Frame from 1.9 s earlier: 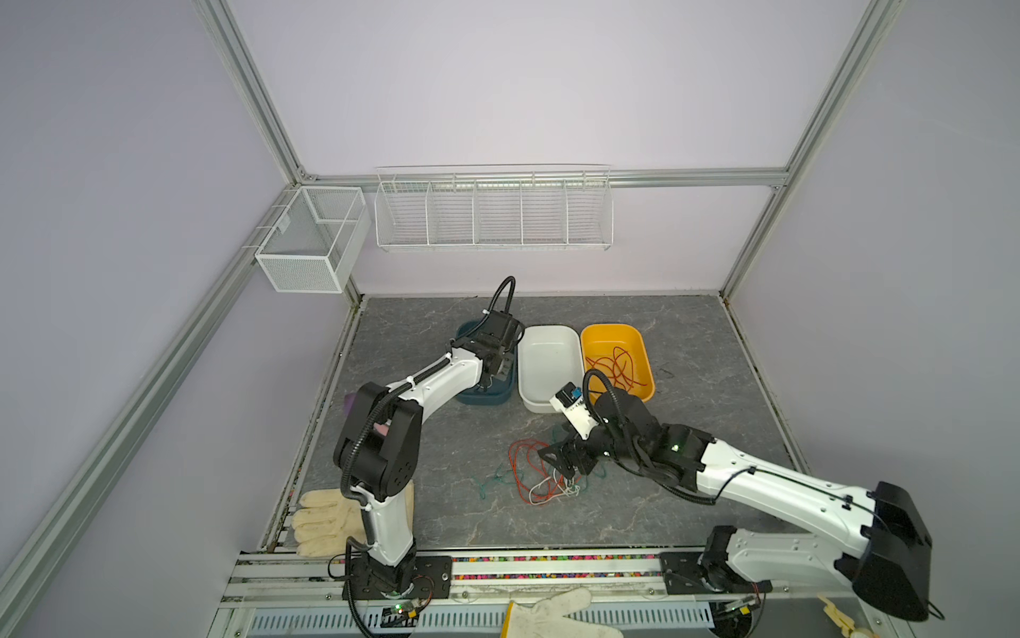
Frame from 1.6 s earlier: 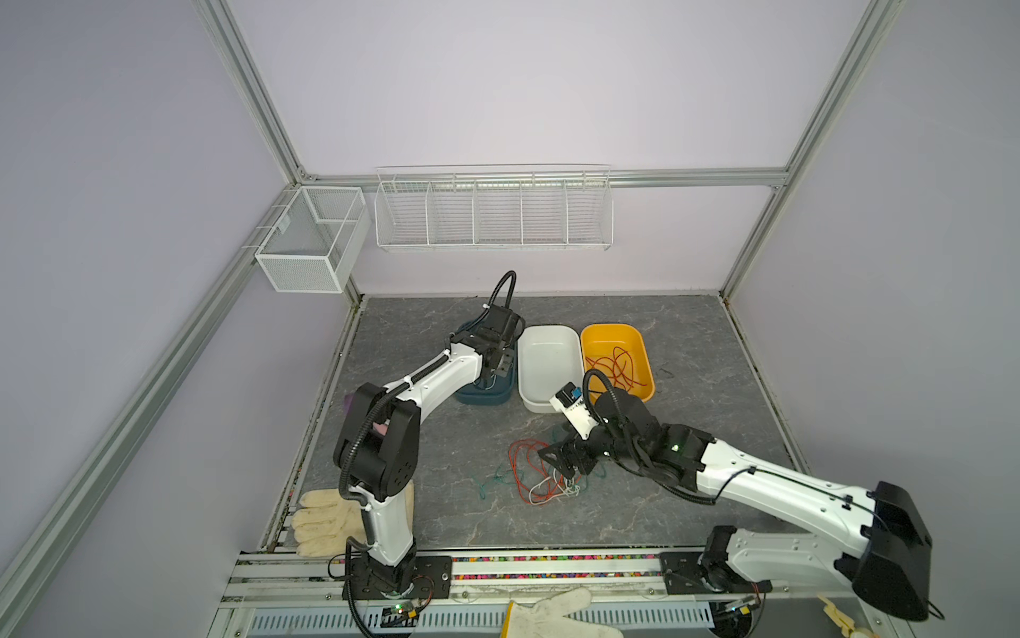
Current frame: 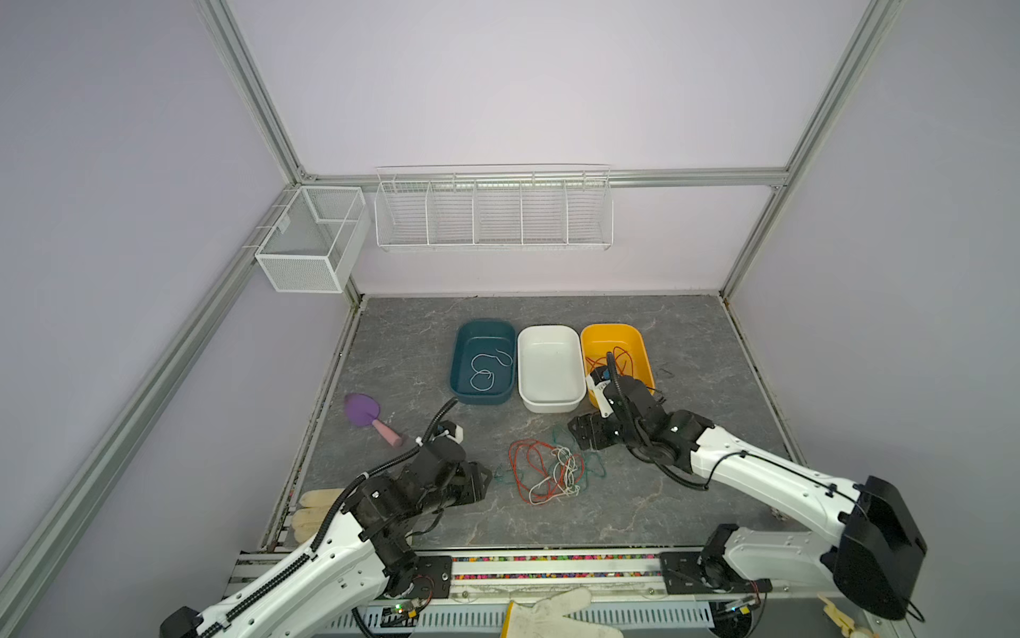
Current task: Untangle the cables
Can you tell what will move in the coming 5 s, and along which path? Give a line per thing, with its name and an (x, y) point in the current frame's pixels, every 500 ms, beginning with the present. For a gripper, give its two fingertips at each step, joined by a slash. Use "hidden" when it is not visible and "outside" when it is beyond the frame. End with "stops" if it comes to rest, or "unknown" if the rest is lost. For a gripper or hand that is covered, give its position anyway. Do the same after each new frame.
green cable: (513, 477) (513, 477) (512, 477) (509, 471) (510, 449) (511, 428) (515, 411) (549, 386) stops
robot's left gripper: (469, 479)/(490, 476) (468, 489)/(487, 485) (478, 487)/(484, 486) (476, 481)/(478, 480) (479, 459)/(480, 458) (472, 441)/(473, 441) (485, 420)/(486, 420) (524, 375)/(525, 375) (538, 364)/(539, 365) (536, 374)/(537, 375) (534, 373)/(540, 377)
robot's right gripper: (569, 426)/(601, 416) (567, 428)/(599, 418) (564, 431)/(595, 421) (562, 433)/(593, 423) (549, 441)/(577, 429) (551, 438)/(580, 423) (589, 412)/(623, 404) (615, 402)/(652, 402) (614, 403)/(651, 403) (590, 414)/(624, 409) (585, 418)/(619, 412)

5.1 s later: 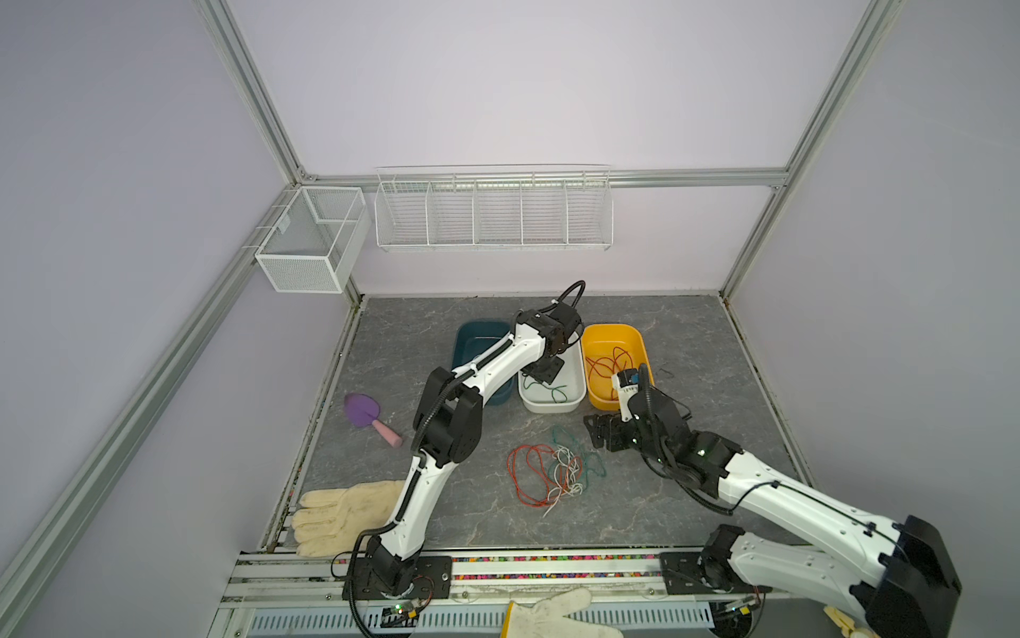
long white cable: (564, 475) (564, 475) (564, 475) (564, 475) (564, 475) (564, 475) (564, 475) (564, 475) (570, 474) (578, 471) (585, 469)
robot's left gripper: (534, 371)/(541, 376) (524, 345)/(544, 356) (505, 353)/(545, 376) (490, 364)/(534, 382) (540, 421)/(567, 464) (530, 445)/(548, 493) (530, 455)/(545, 503) stops
robot's right gripper: (584, 418)/(618, 412) (581, 422)/(613, 415) (588, 433)/(618, 431) (585, 460)/(618, 465) (584, 468)/(613, 474) (580, 471)/(607, 476) (577, 473)/(602, 478) (579, 475)/(597, 478) (590, 475)/(595, 476) (608, 459)/(610, 459) (622, 437)/(624, 437)

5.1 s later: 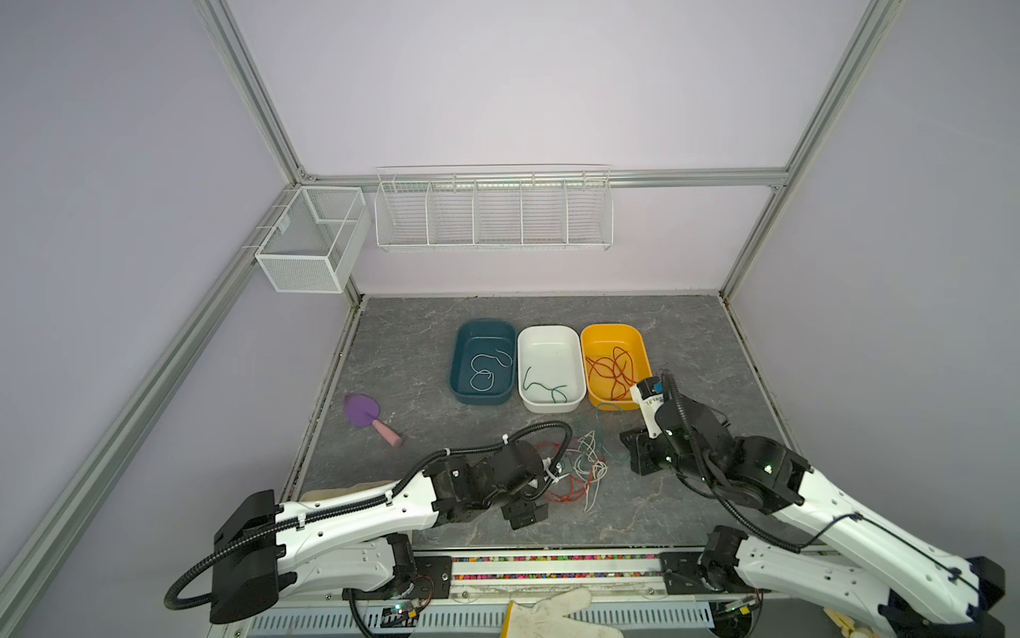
red cable: (559, 475) (558, 478) (553, 470) (549, 460) (550, 454) (554, 462) (555, 484) (552, 493) (551, 489) (547, 492) (541, 493)
green cable: (588, 451) (582, 432) (573, 407) (573, 393) (581, 390) (589, 390) (597, 389) (600, 392) (597, 402) (592, 419) (589, 425)
long white cable: (586, 469) (578, 466) (566, 447) (556, 433) (552, 425) (553, 424) (554, 426) (549, 433) (540, 444) (522, 432) (510, 429)
short white cable: (569, 474) (568, 472) (560, 460) (552, 447) (548, 436) (548, 432) (546, 436) (538, 445) (529, 453) (510, 439) (500, 434)
robot's left gripper: (529, 456)/(544, 504) (536, 456)/(551, 506) (541, 450)/(559, 501) (536, 430)/(562, 477) (531, 415)/(557, 440) (535, 422)/(549, 433) (539, 433)/(540, 434) (529, 442)/(530, 443) (522, 451)/(523, 452) (507, 436)/(508, 437) (492, 426)/(493, 426)
robot's right gripper: (621, 436)/(623, 436) (601, 433)/(603, 432) (592, 408)/(594, 407) (590, 395)/(591, 394) (597, 394)/(598, 393) (605, 396)/(606, 395) (614, 395)/(616, 394) (619, 398)/(621, 397) (618, 407)/(621, 406) (609, 422)/(611, 422) (614, 428)/(616, 427)

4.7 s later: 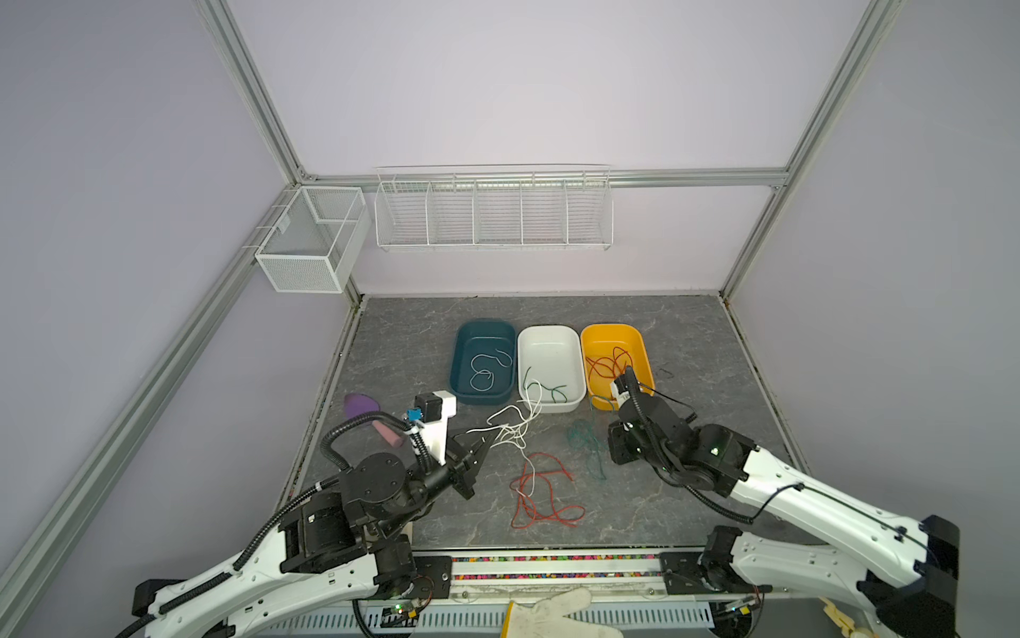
green cable: (590, 426) (582, 415) (557, 379) stops
long white cable: (515, 427) (509, 432) (513, 442) (521, 444) (529, 445) (533, 447) (537, 451) (541, 456) (543, 456) (545, 456) (555, 443)
short white cable: (502, 434) (500, 437) (505, 451) (513, 455) (521, 458) (525, 461) (529, 464) (533, 467) (534, 467) (536, 467) (539, 459)
robot's left gripper: (497, 426)/(499, 427) (490, 431)/(491, 432) (498, 446)/(499, 447) (507, 447)/(508, 448) (513, 451)/(514, 451) (517, 453)/(519, 453) (524, 455)/(525, 456) (528, 456)/(530, 456) stops
robot's right gripper: (611, 427)/(613, 426) (603, 409)/(606, 408) (575, 375)/(577, 374) (562, 367)/(564, 367) (558, 373)/(562, 373) (555, 375)/(567, 372) (552, 416)/(569, 412) (547, 432)/(562, 428) (548, 438)/(558, 436) (556, 435)/(558, 435) (580, 421)/(582, 420)

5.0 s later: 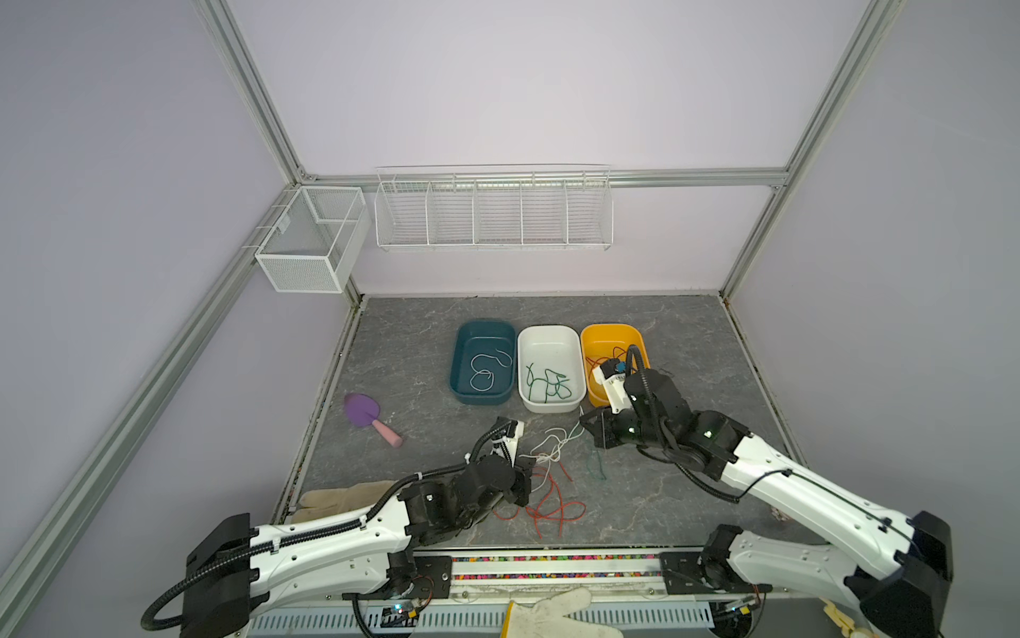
long white cable: (555, 443) (571, 443) (585, 442) (585, 442) (589, 444) (592, 437) (610, 400) (665, 387) (732, 384) (672, 390) (609, 388)
short white cable: (539, 459) (546, 460) (552, 461) (554, 461) (557, 460) (559, 457) (536, 446) (513, 440) (481, 428) (473, 435) (470, 439)
robot's left gripper: (532, 458)/(534, 459) (530, 461)/(544, 466) (535, 466)/(562, 479) (550, 465)/(581, 486) (565, 464)/(576, 473) (564, 472)/(565, 473) (524, 468)/(525, 468) (501, 467)/(502, 467) (491, 473)/(492, 473) stops
robot's right gripper: (580, 421)/(582, 420) (593, 413)/(595, 413) (604, 396)/(606, 395) (604, 396)/(605, 395) (605, 401)/(606, 400) (613, 394)/(614, 393) (670, 358)/(673, 357) (730, 338)/(733, 337) (761, 335)/(765, 334) (708, 351)/(711, 350) (630, 345)/(632, 344)

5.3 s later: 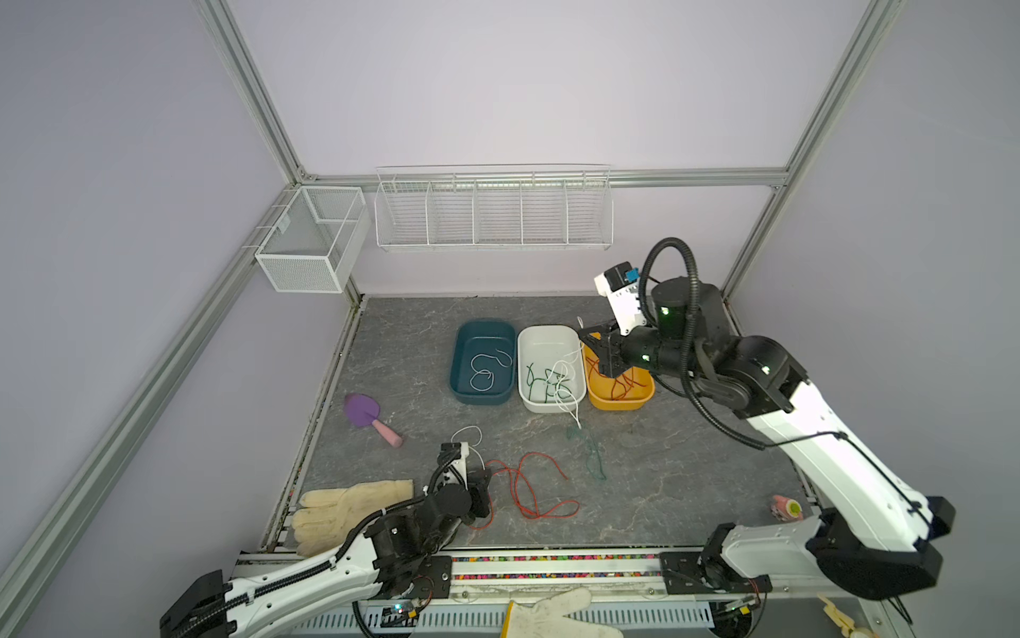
long white cable: (566, 383) (520, 368) (483, 357) (484, 364) (487, 370) stops
short white cable: (469, 442) (467, 444) (465, 445) (465, 445) (465, 445) (469, 448) (478, 450) (493, 434) (501, 423) (508, 420) (512, 419)
robot's left gripper: (488, 473)/(489, 473) (487, 473)/(488, 473) (487, 471)/(488, 471) (487, 471)/(488, 471) (487, 471)/(488, 472) (488, 472)/(489, 472) (496, 465)/(497, 465) (513, 446)/(514, 446) (524, 425)/(525, 425) (533, 428)/(534, 428) (537, 433)/(538, 433)
robot's right gripper: (579, 334)/(581, 333) (511, 309)/(514, 308) (481, 315)/(482, 314) (480, 326)/(482, 325) (477, 331)/(485, 327) (493, 350)/(517, 339) (539, 425)/(564, 409) (565, 490)/(584, 465) (559, 508)/(577, 481) (541, 481)/(562, 453) (534, 456)/(543, 444)

